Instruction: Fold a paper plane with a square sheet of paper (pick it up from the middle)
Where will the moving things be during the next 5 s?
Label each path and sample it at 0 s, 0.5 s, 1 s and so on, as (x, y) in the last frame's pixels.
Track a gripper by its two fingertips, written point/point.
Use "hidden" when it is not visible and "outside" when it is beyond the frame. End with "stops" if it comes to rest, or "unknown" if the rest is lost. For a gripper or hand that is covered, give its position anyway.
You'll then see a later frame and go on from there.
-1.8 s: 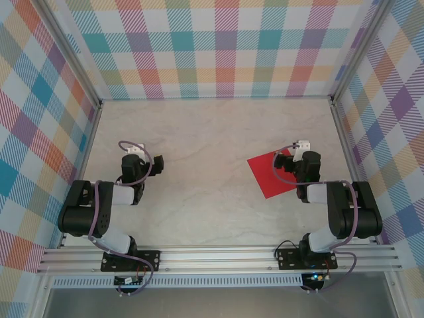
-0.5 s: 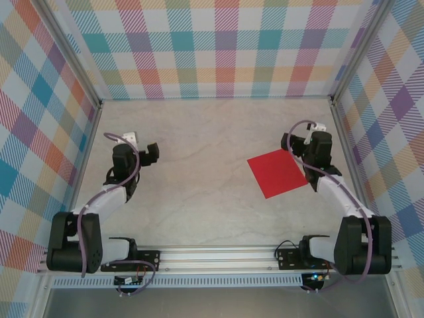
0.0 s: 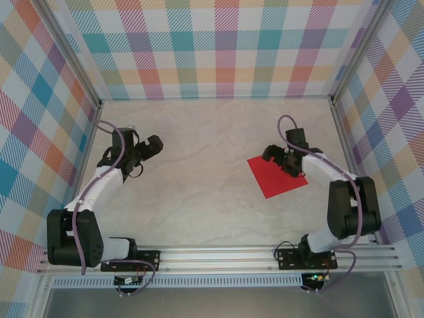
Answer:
red square paper sheet: (277, 172) (276, 172) (249, 193) (250, 194) (250, 194) (250, 194) (250, 194) (250, 194) (250, 194) (250, 194) (232, 186)
robot's left gripper: (139, 153)/(158, 143) (143, 159)/(162, 148) (146, 161)/(164, 150) (147, 162)/(165, 151) (147, 163)/(165, 152) (147, 163)/(165, 152) (147, 164)/(165, 152) (147, 164)/(165, 152) (148, 164)/(166, 152) (149, 165)/(166, 153) (153, 169)/(169, 157)
robot's right gripper: (266, 157)/(285, 168) (254, 163)/(274, 173) (228, 184)/(249, 192) (230, 186)/(253, 182) (236, 191)/(258, 187) (237, 193)/(256, 189) (241, 192)/(255, 190) (237, 191)/(258, 186) (239, 196)/(259, 191) (242, 195)/(257, 192) (233, 189)/(240, 189)

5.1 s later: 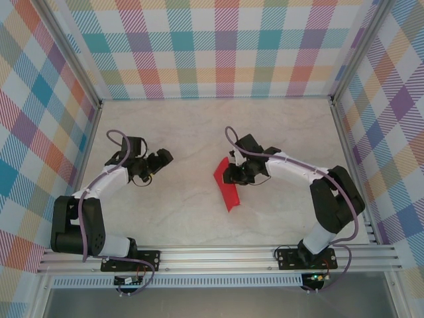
red square paper sheet: (228, 184) (211, 179) (216, 181) (218, 181) stops
robot's left gripper: (156, 171)/(171, 160) (179, 173)/(188, 164) (194, 180)/(202, 173) (198, 179)/(206, 173) stops
robot's right gripper: (225, 182)/(229, 183) (210, 176)/(214, 177) (214, 179)/(223, 182) (217, 178)/(230, 181) (221, 176)/(232, 180) (223, 174)/(235, 178) (222, 173)/(236, 177) (217, 176)/(231, 178) stops

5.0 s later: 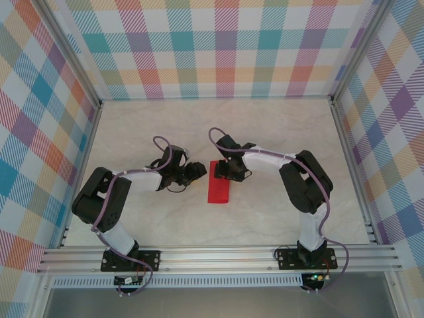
robot's left gripper: (199, 177)/(206, 173) (202, 178)/(207, 174) (209, 180)/(211, 178) stops
robot's right gripper: (219, 176)/(231, 178) (219, 176)/(231, 178) (219, 177)/(231, 178) (218, 177)/(231, 178) (218, 177)/(231, 178) (218, 170)/(231, 173) (218, 181)/(221, 182) (225, 186)/(227, 187) (225, 193)/(227, 194) (226, 198)/(227, 199) (226, 187)/(227, 187)

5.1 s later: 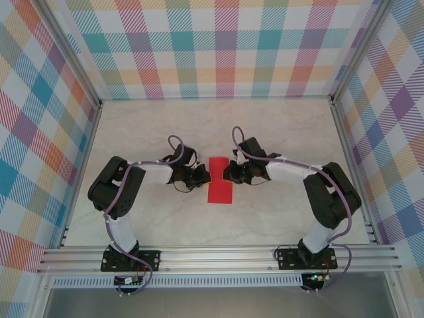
robot's left gripper: (211, 182)/(211, 182) (211, 182)/(211, 182) (211, 182)/(211, 182) (211, 182)/(211, 182) (211, 182)/(211, 182) (211, 182)/(211, 182) (211, 182)/(211, 182) (214, 168)/(216, 166) (228, 167)/(231, 165) (231, 170)/(233, 169) (231, 170)/(232, 170)
robot's right gripper: (223, 179)/(225, 179) (228, 175)/(229, 176) (225, 165)/(226, 165) (227, 166)/(228, 166) (229, 162)/(230, 162) (229, 174)/(229, 175) (228, 183)/(228, 184) (226, 186)/(226, 186) (233, 183)/(233, 184) (232, 184)/(233, 184) (229, 183)/(229, 183)

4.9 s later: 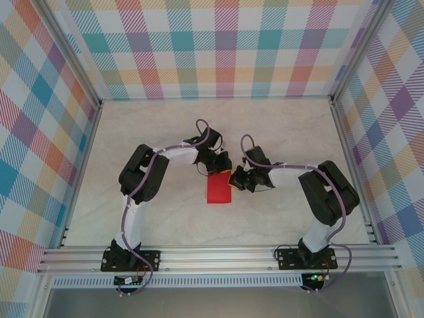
robot's left gripper: (231, 170)/(232, 170) (231, 170)/(231, 170) (231, 171)/(231, 170) (231, 170)/(232, 170) (231, 168)/(232, 168) (221, 180)/(222, 180) (221, 183)/(222, 183) (230, 190)/(231, 190) (229, 192)/(229, 192) stops
robot's right gripper: (229, 184)/(229, 184) (228, 185)/(228, 185) (228, 199)/(229, 199) (230, 198)/(231, 199) (235, 179)/(236, 179) (226, 174)/(227, 174) (227, 175)/(227, 175) (226, 175)/(228, 175) (227, 180)/(227, 180) (228, 171)/(228, 171) (227, 165)/(227, 165)

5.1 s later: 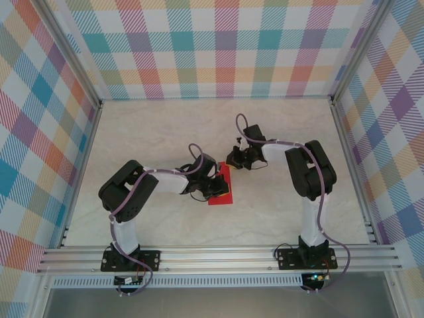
red square paper sheet: (219, 183) (218, 183) (218, 182) (218, 182) (216, 181) (213, 180) (198, 167) (197, 169) (200, 175) (202, 182) (203, 183)
robot's left gripper: (228, 193)/(228, 193) (227, 194)/(229, 193) (211, 183)/(222, 179) (206, 191)/(215, 187) (207, 187)/(207, 186) (204, 186)/(204, 186) (192, 167)/(192, 167) (199, 179)/(199, 179) (192, 188)/(192, 188) (195, 186)/(196, 185) (195, 192)/(202, 189)
robot's right gripper: (227, 164)/(227, 164) (234, 156)/(234, 156) (229, 169)/(234, 171) (227, 172)/(233, 173) (228, 171)/(234, 173) (227, 174)/(232, 176) (231, 166)/(239, 169) (233, 168)/(241, 171) (220, 178)/(225, 180) (210, 183)/(213, 184) (210, 184)/(213, 185)

